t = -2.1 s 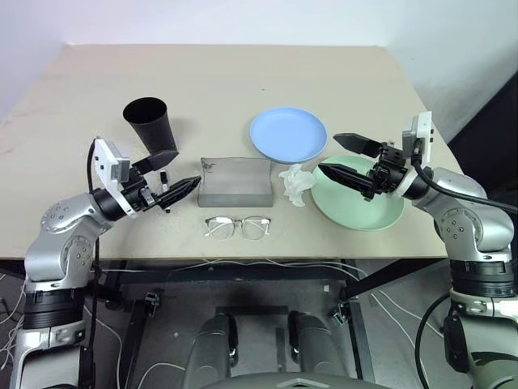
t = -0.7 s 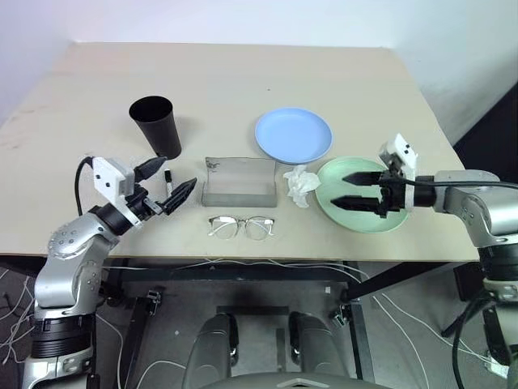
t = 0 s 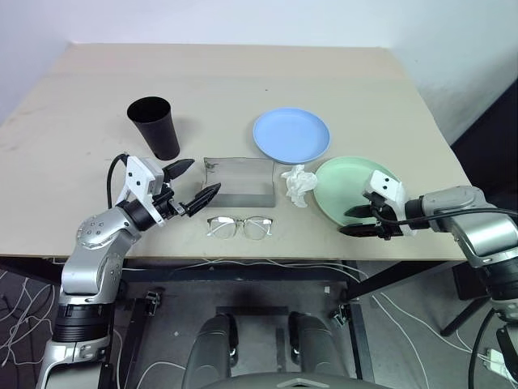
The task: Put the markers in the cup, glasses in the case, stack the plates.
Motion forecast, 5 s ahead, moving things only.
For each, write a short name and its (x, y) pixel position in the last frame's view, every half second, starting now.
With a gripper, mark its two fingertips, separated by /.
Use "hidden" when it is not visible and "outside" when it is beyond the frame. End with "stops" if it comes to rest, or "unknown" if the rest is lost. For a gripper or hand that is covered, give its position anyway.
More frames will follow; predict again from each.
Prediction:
green plate: (359, 194) (359, 186) (336, 167) (308, 146) (285, 130) stops
crumpled white tissue: (299, 184) (299, 184) (300, 185) (300, 185) (300, 185) (299, 185) (296, 184) (294, 183) (295, 179) (290, 159) (284, 139)
left gripper: (194, 160)/(221, 184) (199, 159)/(225, 184) (193, 158)/(220, 181) (185, 157)/(214, 180) (178, 157)/(208, 180) (177, 159)/(207, 181) (178, 158)/(208, 181) (179, 157)/(208, 180) (181, 157)/(210, 179) (177, 157)/(206, 180) (172, 158)/(202, 180)
right gripper: (344, 213)/(338, 230) (355, 208)/(350, 216) (335, 185)/(331, 192) (306, 164)/(302, 171) (282, 148)/(278, 154) (280, 146)/(275, 157) (291, 132)/(280, 161) (305, 164)/(295, 187) (295, 169)/(285, 189) (289, 152)/(282, 164) (282, 135)/(279, 139)

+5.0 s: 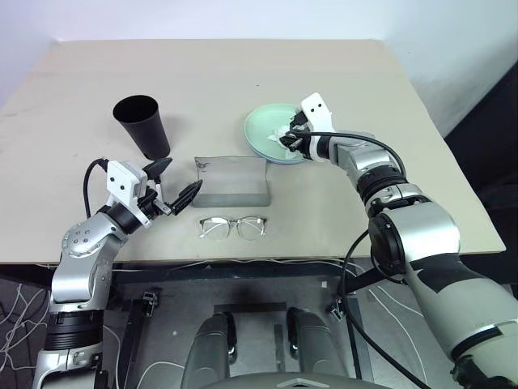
green plate: (282, 133) (282, 133) (282, 133) (282, 133) (282, 133) (282, 133) (279, 132) (270, 130) stops
crumpled white tissue: (284, 139) (282, 139) (282, 140) (282, 140) (281, 139) (279, 139) (278, 139) hidden hidden (272, 139) (272, 139)
eyeglasses: (232, 227) (232, 227) (232, 227) (232, 227) (232, 227) (229, 227) (224, 215) (214, 177) (216, 173) (221, 183) (222, 190)
blue-capped marker: (115, 194) (115, 194) (115, 194) (115, 194) (114, 195) (110, 195) (108, 196) (104, 198) stops
black-capped marker: (159, 192) (159, 192) (159, 192) (159, 192) (158, 192) (155, 192) (153, 192) (148, 194) stops
left gripper: (172, 158)/(202, 180) (160, 169)/(188, 194) (145, 185)/(170, 213) (129, 200)/(151, 232) (138, 206)/(156, 239) (145, 209)/(163, 240) (147, 209)/(166, 241) (146, 209)/(166, 240) (144, 212)/(166, 242) (142, 214)/(164, 245) (142, 216)/(164, 247)
right gripper: (282, 135)/(279, 139) (268, 146)/(264, 158) (249, 171)/(249, 192) (230, 197)/(235, 225) (225, 210)/(230, 235) (230, 220)/(233, 233) (224, 212)/(225, 217) (216, 175)/(215, 180) (217, 171)/(216, 177) (223, 182)/(223, 187) (226, 188)/(226, 194)

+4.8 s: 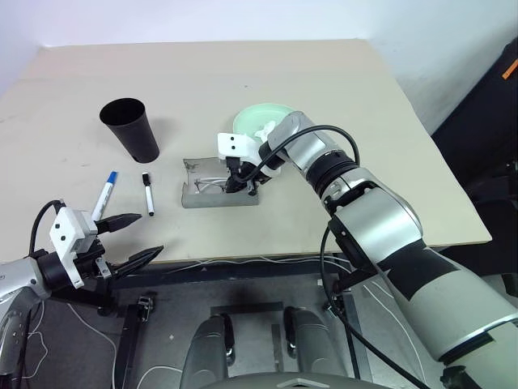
green plate: (270, 130) (270, 130) (270, 130) (270, 130) (270, 130) (270, 130) (270, 130) (270, 130) (270, 130) (273, 130) (283, 131)
eyeglasses: (222, 186) (223, 194) (223, 200) (223, 200) (223, 200) (223, 200) hidden hidden hidden hidden hidden
grey glasses case: (220, 182) (222, 184) (225, 188) (225, 188) (225, 188) (225, 188) (222, 194) (219, 199) (220, 200) (223, 199) (224, 198)
left gripper: (142, 216)/(163, 246) (143, 216)/(165, 247) (146, 215)/(168, 246) (147, 212)/(169, 242) (149, 209)/(170, 239) (151, 207)/(171, 237) (150, 206)/(171, 235) (150, 204)/(171, 233) (142, 186)/(170, 208) (109, 174)/(145, 184) (94, 174)/(132, 179)
right gripper: (226, 186)/(225, 191) (226, 190)/(227, 199) (215, 168)/(215, 190) (234, 165)/(232, 181) (252, 162)/(250, 171) (265, 159)/(263, 163) (251, 175)/(249, 180) (238, 192)/(236, 197) (239, 188)/(238, 192) (269, 174)/(264, 178) (286, 161)/(274, 171)

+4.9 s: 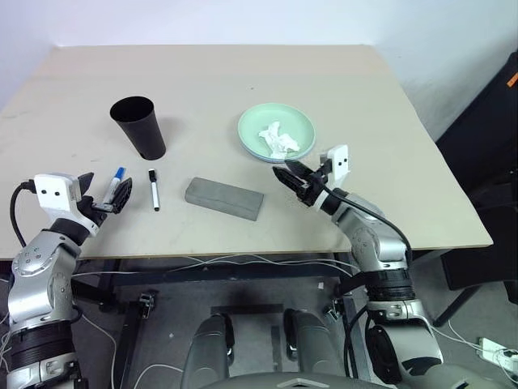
blue-capped marker: (111, 194) (114, 192) (118, 190) (121, 188) (123, 187) (123, 188) (124, 188) (124, 188) (120, 173) (105, 134) (113, 109)
left gripper: (93, 173)/(131, 178) (97, 179)/(133, 181) (102, 185)/(135, 183) (108, 185)/(137, 183) (115, 182)/(134, 183) (119, 184)/(130, 184) (120, 185)/(132, 184) (120, 184)/(131, 183) (116, 169)/(125, 169) (101, 129)/(111, 130) (108, 104)/(119, 105)
right gripper: (285, 160)/(273, 168) (289, 163)/(277, 182) (292, 166)/(281, 196) (292, 169)/(280, 203) (290, 173)/(276, 205) stops

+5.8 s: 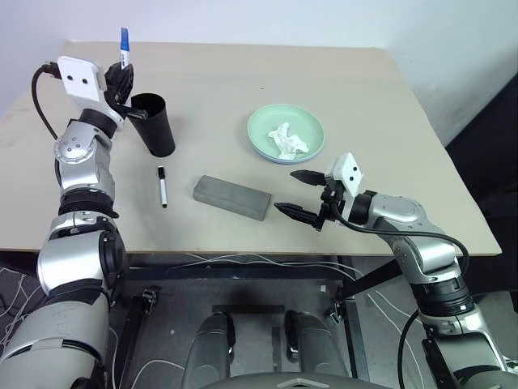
blue-capped marker: (125, 70) (128, 77) (145, 99) (158, 118) (159, 123) stops
black-capped marker: (163, 187) (163, 187) (163, 187) (163, 187) (163, 187) (163, 187) (163, 187) (163, 187) (147, 174) (107, 141) (81, 96)
left gripper: (120, 64)/(131, 65) (122, 72)/(133, 74) (116, 73)/(141, 78) (110, 79)/(147, 88) (108, 107)/(149, 115) (115, 153)/(154, 157) (138, 179)/(174, 181) (149, 190)/(177, 190) (142, 178)/(151, 179) (105, 148)/(114, 149) (81, 108)/(90, 108)
right gripper: (290, 173)/(274, 203) (291, 173)/(275, 204) (292, 172)/(276, 204) (294, 173)/(277, 204) (293, 173)/(277, 203) (289, 169)/(274, 200) (291, 169)/(275, 200) (291, 171)/(275, 202) (290, 172)/(274, 203) (289, 170)/(273, 200) (286, 163)/(270, 192)

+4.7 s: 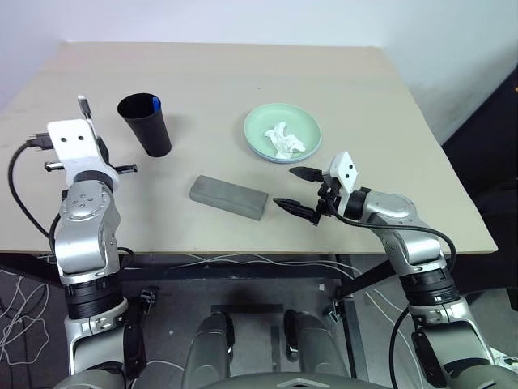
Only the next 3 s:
black-capped marker: (91, 128) (84, 71) (106, 61) (122, 79) (145, 105) hidden hidden
left gripper: (91, 136)/(100, 137) (84, 86)/(93, 85) (103, 74)/(112, 74) (117, 87)/(127, 88) (118, 92)/(140, 98) (124, 97)/(157, 113) (121, 110)/(155, 128)
right gripper: (289, 169)/(273, 199) (287, 156)/(270, 186) (290, 149)/(271, 178) (292, 149)/(273, 177) (294, 149)/(275, 178) (297, 149)/(278, 178) (300, 148)/(281, 176)

